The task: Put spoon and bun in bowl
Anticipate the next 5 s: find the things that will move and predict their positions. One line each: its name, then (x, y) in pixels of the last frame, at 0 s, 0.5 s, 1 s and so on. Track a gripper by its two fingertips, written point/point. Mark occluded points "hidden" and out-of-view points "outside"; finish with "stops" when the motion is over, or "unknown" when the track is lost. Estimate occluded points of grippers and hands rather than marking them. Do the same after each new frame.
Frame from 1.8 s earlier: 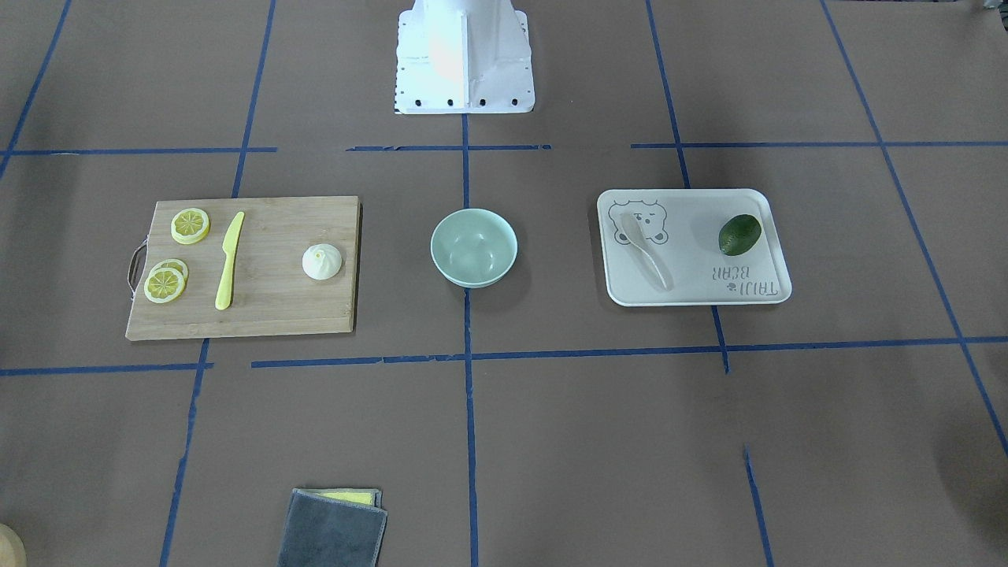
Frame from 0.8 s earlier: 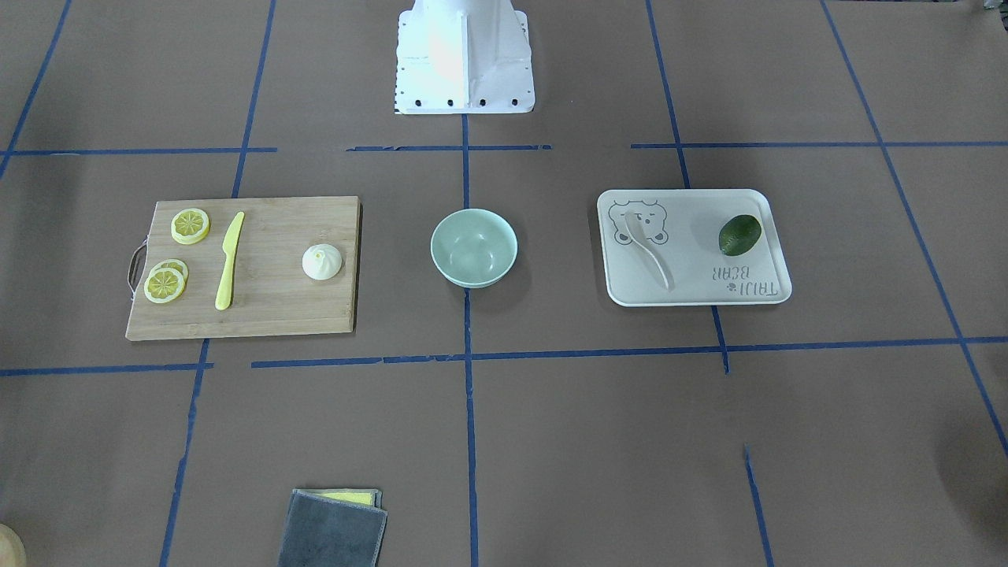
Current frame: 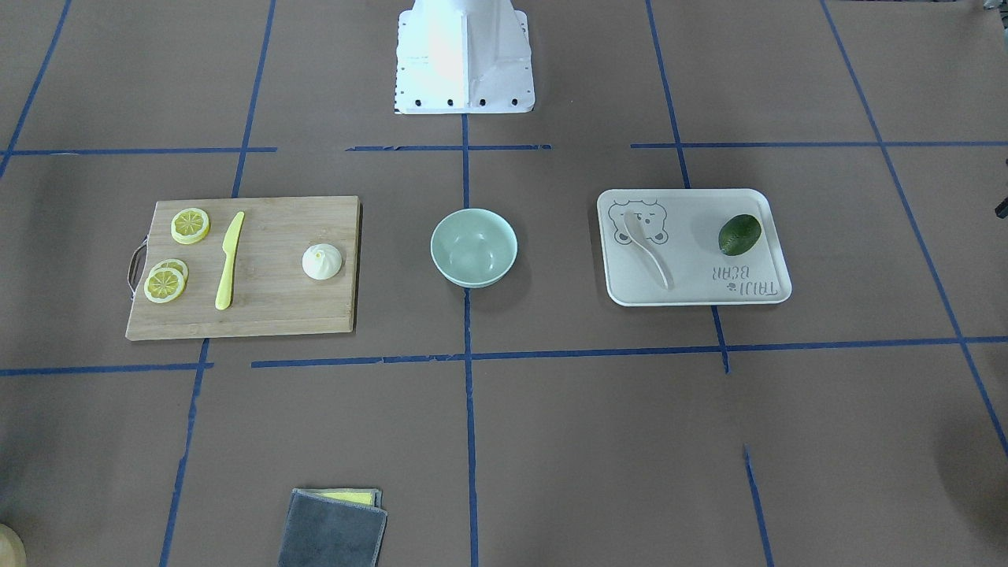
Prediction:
white spoon: (643, 247) (643, 247) (643, 247) (643, 247) (643, 247) (643, 248) (645, 251) (647, 253) (607, 247) (558, 240) (518, 252)
robot's left gripper: outside/(1004, 217) (919, 246)/(854, 212) (842, 255)/(785, 245) (775, 255)/(735, 257) (697, 253)/(660, 262) (680, 255)/(647, 264) (670, 262)/(641, 270) (656, 266)/(651, 267) (640, 254)/(637, 255) (575, 255)/(572, 257) (507, 271)/(503, 273)

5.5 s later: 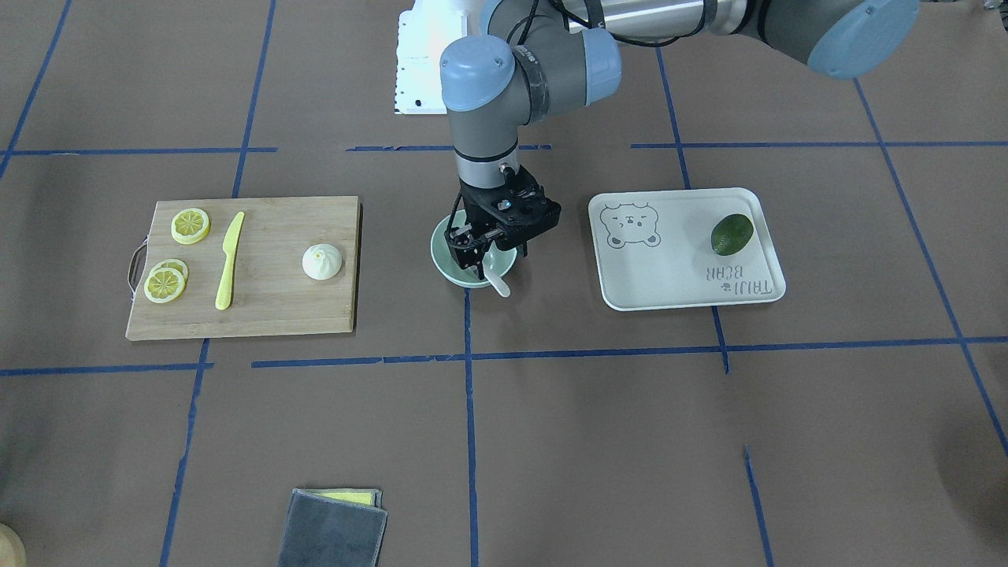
white bun: (321, 261) (321, 261) (321, 261) (321, 261) (321, 261) (321, 261) (321, 261) (323, 261) (340, 260) (368, 255) (441, 240)
robot's left gripper: (518, 259)/(486, 276) (594, 230)/(534, 236) (804, 259)/(730, 243) outside outside outside stops
robot's right gripper: outside outside outside (85, 255)/(7, 286) (217, 214)/(141, 238) (318, 228)/(255, 244) (339, 240)/(289, 253) (336, 250)/(296, 259) (322, 257)/(316, 259) (368, 246)/(362, 247) (445, 230)/(441, 231)

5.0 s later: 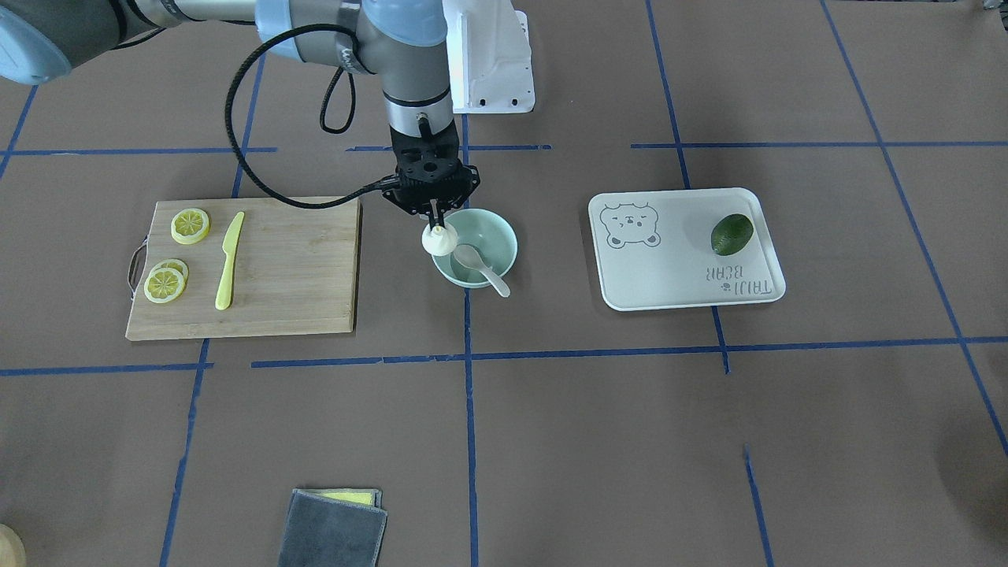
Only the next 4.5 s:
white bun: (439, 239) (454, 244) stops
robot's right gripper: (441, 231)/(436, 232) (472, 224)/(450, 227) (441, 241)/(380, 256) (199, 310)/(117, 342) outside outside outside outside stops

